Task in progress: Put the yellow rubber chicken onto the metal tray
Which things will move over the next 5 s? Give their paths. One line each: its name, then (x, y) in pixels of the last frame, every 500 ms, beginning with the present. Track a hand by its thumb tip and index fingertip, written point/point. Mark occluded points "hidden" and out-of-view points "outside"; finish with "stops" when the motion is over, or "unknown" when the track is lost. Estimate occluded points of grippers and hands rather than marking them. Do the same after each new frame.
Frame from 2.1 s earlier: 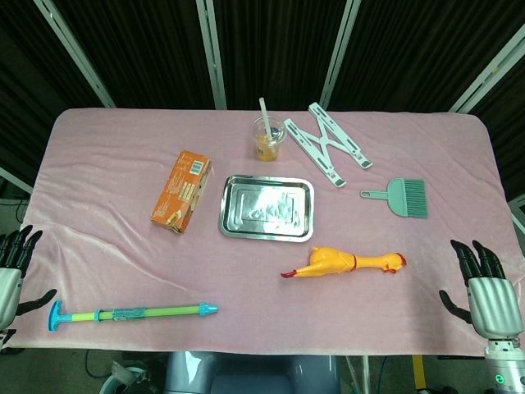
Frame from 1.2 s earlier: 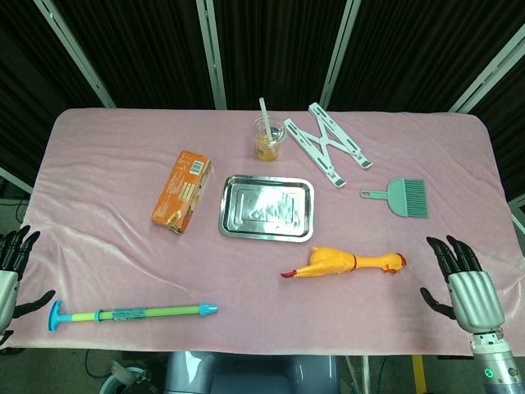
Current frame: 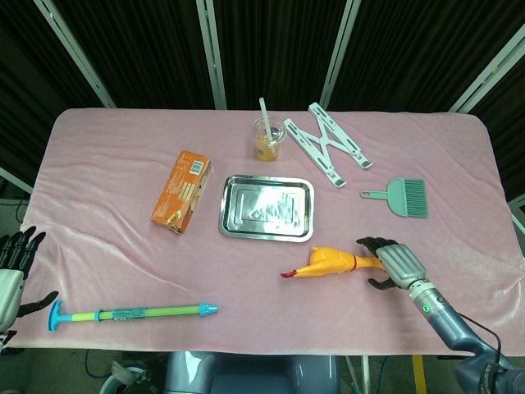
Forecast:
yellow rubber chicken: (345, 262) (344, 263) (342, 263) (331, 265) (314, 263) (304, 255) (295, 257) (287, 260) stops
left robot hand: (57, 292)/(45, 233) (56, 293)/(43, 234) (58, 292)/(45, 236) (85, 281)/(80, 236) (152, 273)/(158, 226) (206, 269)/(219, 227) (239, 267)/(254, 223) (258, 270)/(273, 224) (267, 270)/(279, 232) (271, 266)/(278, 242) (272, 266)/(278, 244)
right robot hand: (368, 280)/(357, 241) (361, 274)/(354, 253) (354, 272)/(350, 256) (346, 274)/(345, 256) (333, 272)/(330, 254) (324, 265)/(322, 248) (317, 267)/(314, 249) (306, 270)/(304, 252) (301, 272)/(298, 255) stops

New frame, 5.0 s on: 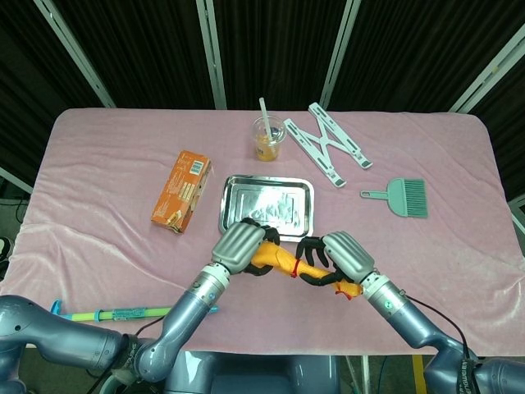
yellow rubber chicken: (285, 263) (284, 263) (286, 263) (286, 263) (285, 263) (286, 264) (288, 265) (290, 264) (300, 256) (296, 233) (284, 214)
left robot hand: (272, 266)/(278, 244) (272, 274)/(281, 227) (274, 265)/(277, 241) (275, 265)/(279, 237) (277, 273)/(283, 219) (278, 270)/(279, 236) (279, 271)/(279, 235) (278, 276)/(283, 220) (260, 267)/(263, 204) (209, 270)/(206, 204) (173, 275)/(164, 211)
right robot hand: (301, 276)/(298, 258) (303, 273)/(300, 257) (303, 275)/(300, 258) (303, 276)/(300, 258) (304, 275)/(301, 258) (304, 275)/(301, 258) (305, 275)/(302, 257) (307, 274)/(305, 257) (316, 266)/(315, 250) (311, 243)/(310, 226) (299, 223)/(298, 208)

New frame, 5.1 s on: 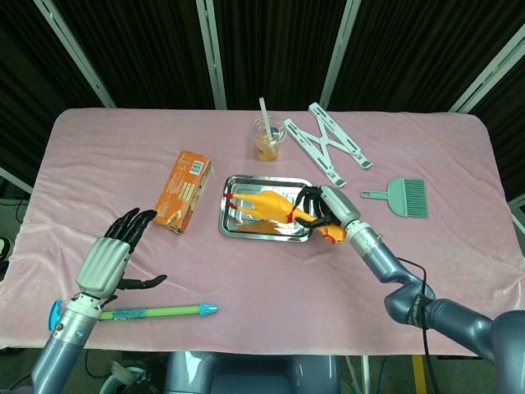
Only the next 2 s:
yellow rubber chicken: (281, 211) (279, 208) (283, 215) (285, 221) (285, 221)
left robot hand: (167, 276)/(157, 213) (162, 275)/(150, 213) (150, 271)/(136, 209) (124, 262)/(103, 201) (76, 254)/(45, 196)
right robot hand: (296, 219)/(295, 205) (293, 215)/(293, 202) (295, 221)/(296, 168) (315, 214)/(317, 162) (365, 212)/(367, 167)

